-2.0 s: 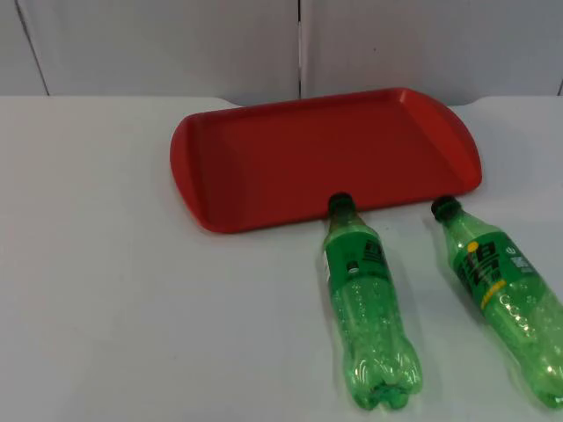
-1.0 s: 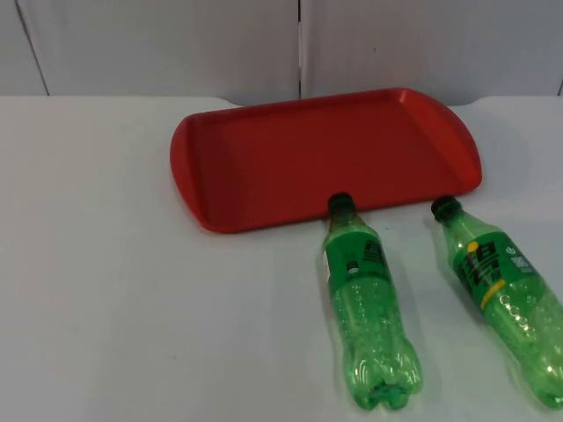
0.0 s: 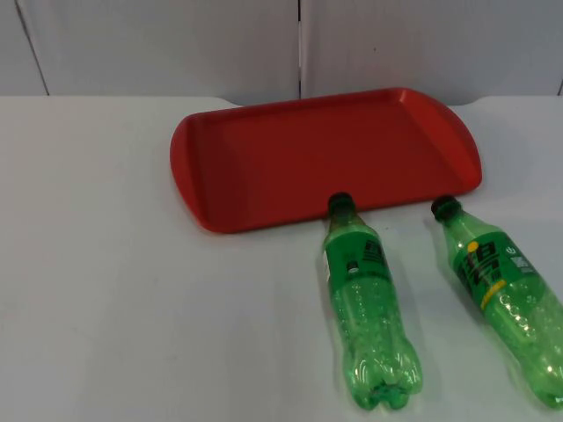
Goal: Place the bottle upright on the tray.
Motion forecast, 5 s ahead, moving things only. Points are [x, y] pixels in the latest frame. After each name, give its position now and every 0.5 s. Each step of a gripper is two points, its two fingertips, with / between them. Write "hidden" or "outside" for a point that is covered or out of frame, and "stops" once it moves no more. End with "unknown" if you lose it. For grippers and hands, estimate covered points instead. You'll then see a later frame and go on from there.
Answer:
robot's left gripper: outside outside outside outside/[56, 26] [127, 111]/[227, 94] [241, 152]/[343, 143] [306, 190]/[408, 191] [297, 244]/[392, 243] [320, 240]/[408, 238] [324, 266]/[407, 265] [324, 281]/[405, 281]

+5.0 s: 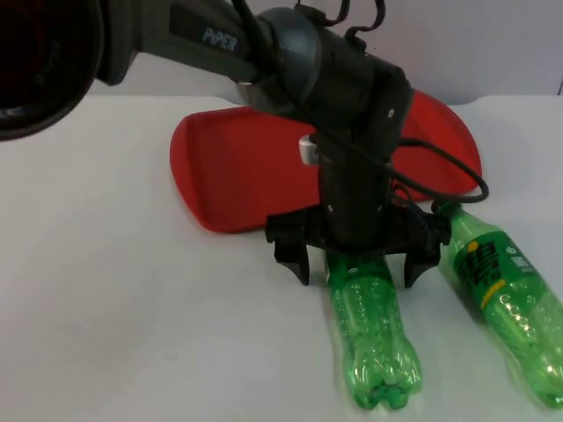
green plastic bottle: [367, 305] [367, 305] [362, 301] [381, 236] [378, 58] hidden hidden hidden hidden [243, 16] [239, 39]
robot's left gripper: [324, 281]/[405, 281] [329, 285]/[399, 287] [346, 284]/[389, 285] [363, 244]/[408, 242] outside outside outside outside outside outside outside/[262, 3]

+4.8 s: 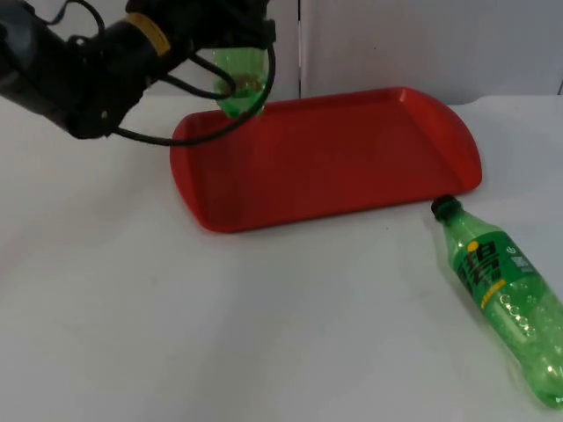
green plastic bottle: [238, 33] [242, 48] [246, 63] [250, 77] stops
robot's left gripper: outside [232, 17]/[263, 23] [239, 44]/[269, 51] [244, 44]/[282, 56] [239, 43]/[289, 58] [238, 42]/[293, 60] [242, 50]/[296, 67] [237, 52]/[291, 70] [219, 89]/[274, 104] [192, 106]/[251, 122] [142, 57]/[213, 77]

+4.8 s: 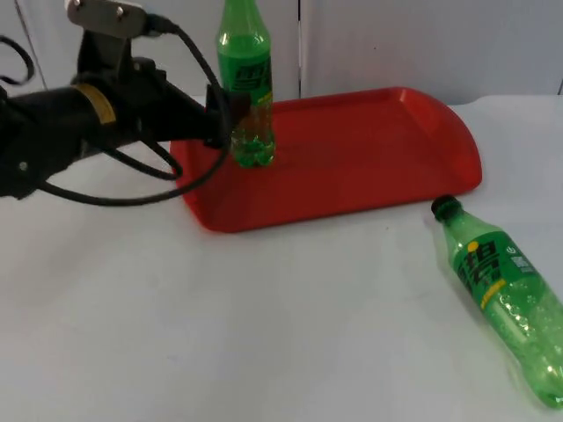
robot's left gripper: [171, 86]/[236, 103] [91, 12]/[173, 34] outside outside outside outside outside outside outside outside outside

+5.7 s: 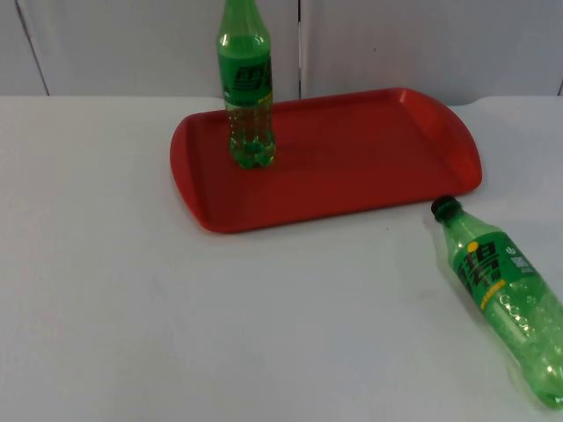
robot's right gripper: outside outside outside outside outside outside [549, 171]/outside [482, 221]/outside [455, 246]/[531, 228] [439, 273]/[510, 255] [445, 285]/[499, 271]

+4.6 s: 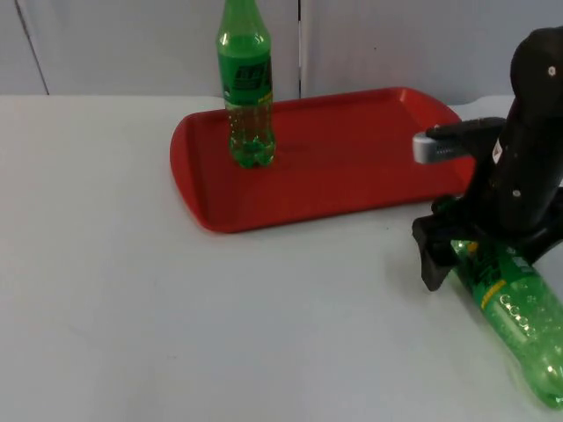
green plastic bottle: [508, 299] [507, 300] [506, 297] [504, 272] [498, 222] [474, 66] [446, 12] [418, 9] [392, 10] [417, 9] [407, 44]
robot's right gripper: [438, 279]/[509, 261] [448, 284]/[496, 272] [453, 283]/[492, 273] [454, 259]/[494, 249] [451, 219]/[492, 210] outside outside outside outside outside outside

